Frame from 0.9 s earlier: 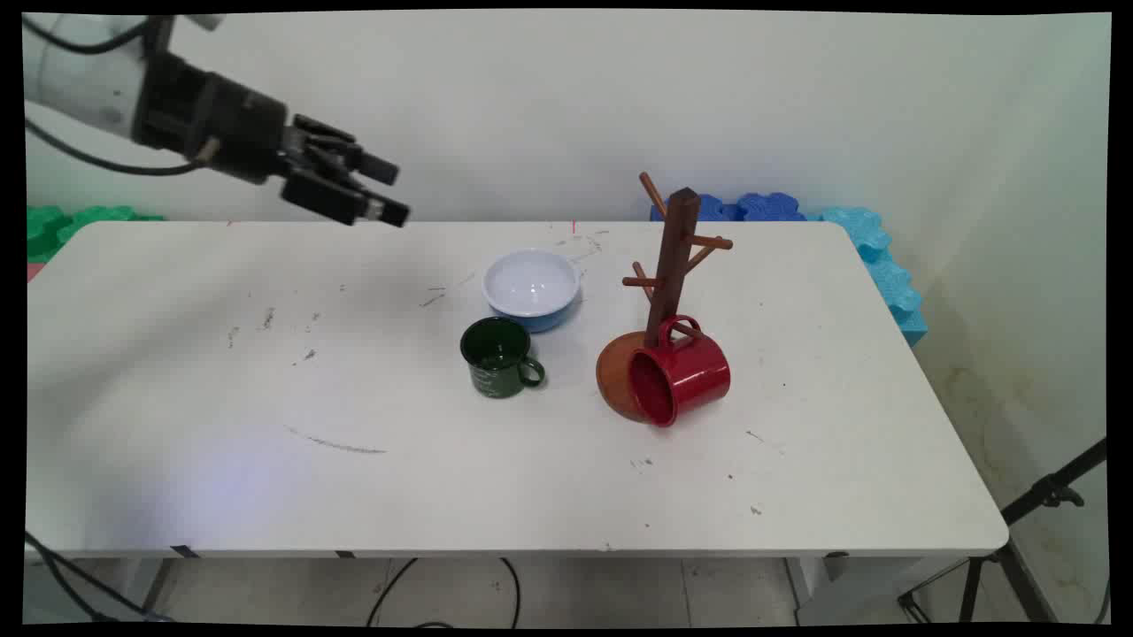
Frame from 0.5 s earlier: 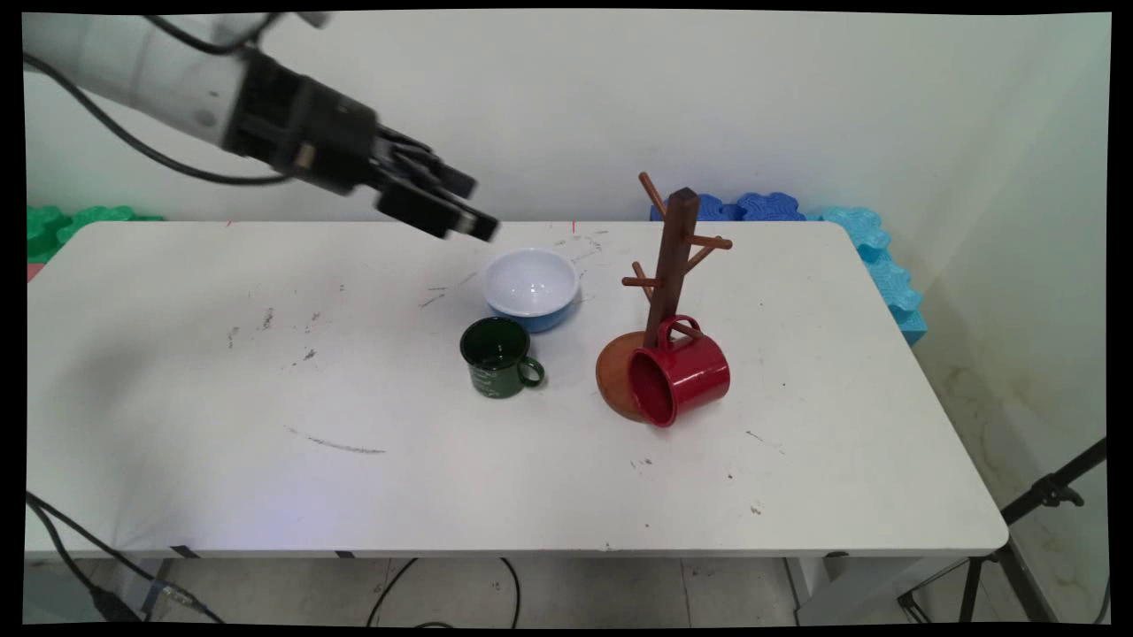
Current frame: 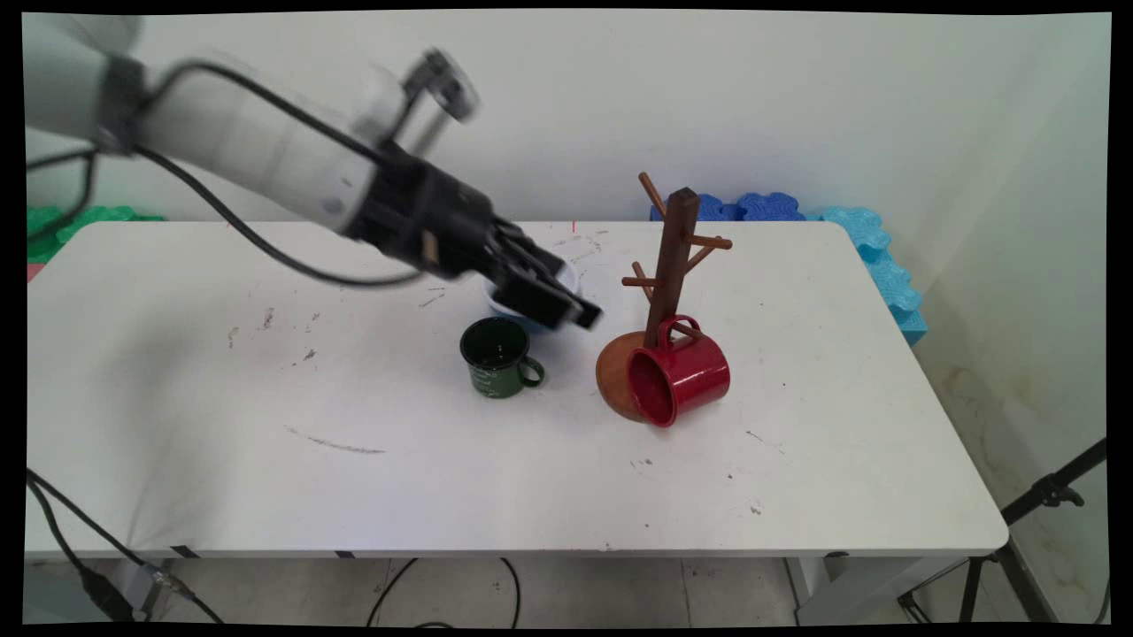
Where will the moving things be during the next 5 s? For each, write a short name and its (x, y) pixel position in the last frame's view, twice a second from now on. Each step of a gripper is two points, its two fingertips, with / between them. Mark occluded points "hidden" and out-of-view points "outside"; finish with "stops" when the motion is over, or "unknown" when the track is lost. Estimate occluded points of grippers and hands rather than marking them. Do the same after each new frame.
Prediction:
red mug: (680, 375) (680, 375) (680, 375) (680, 375) (680, 375) (680, 375) (680, 375) (684, 371) (692, 367) (697, 363) (703, 376)
robot gripper: (597, 320)/(561, 269) (639, 366)/(603, 318) (681, 412)/(646, 367) (697, 424)/(661, 382) (710, 426)/(676, 382) (712, 426)/(680, 382) (715, 425)/(683, 382) (699, 407)/(691, 393) stops

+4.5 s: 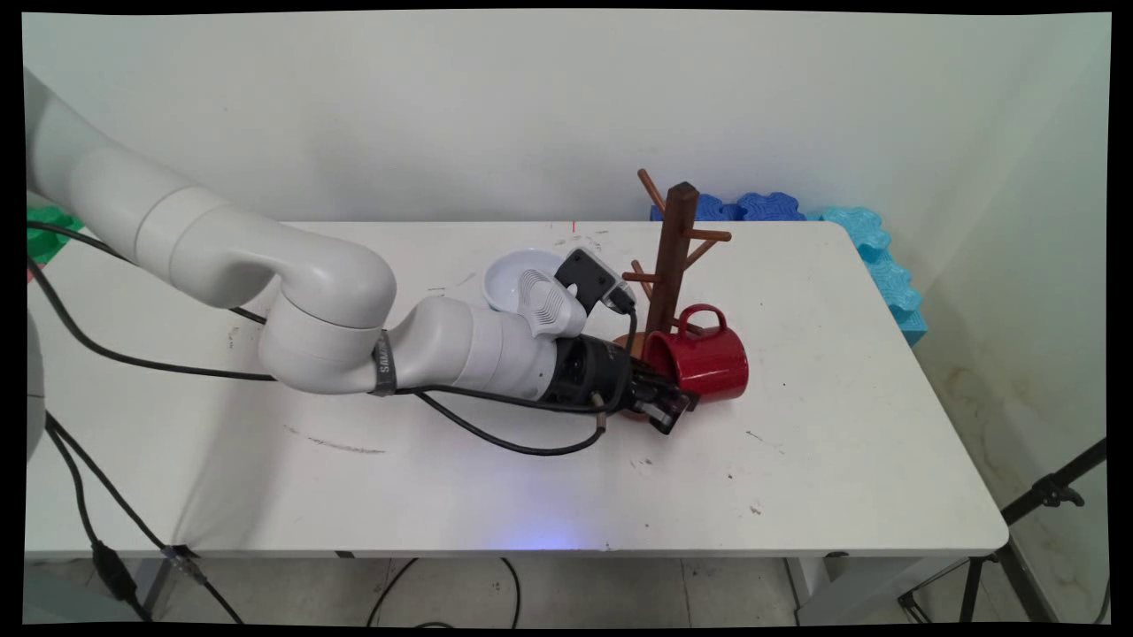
red mug: (697, 363) (703, 377) (709, 392) (713, 402) (710, 408) (644, 390) (587, 378) (573, 386) (545, 392) (517, 398) (500, 399)
robot gripper: (696, 402)/(690, 391) (703, 405)/(697, 395) (710, 409)/(703, 399) (713, 413)/(706, 404) (706, 419)/(699, 410) (637, 404)/(631, 395) (582, 395)/(577, 386) (563, 406)/(559, 395) (534, 416)/(531, 405) (505, 425)/(503, 414) (488, 424)/(488, 413)

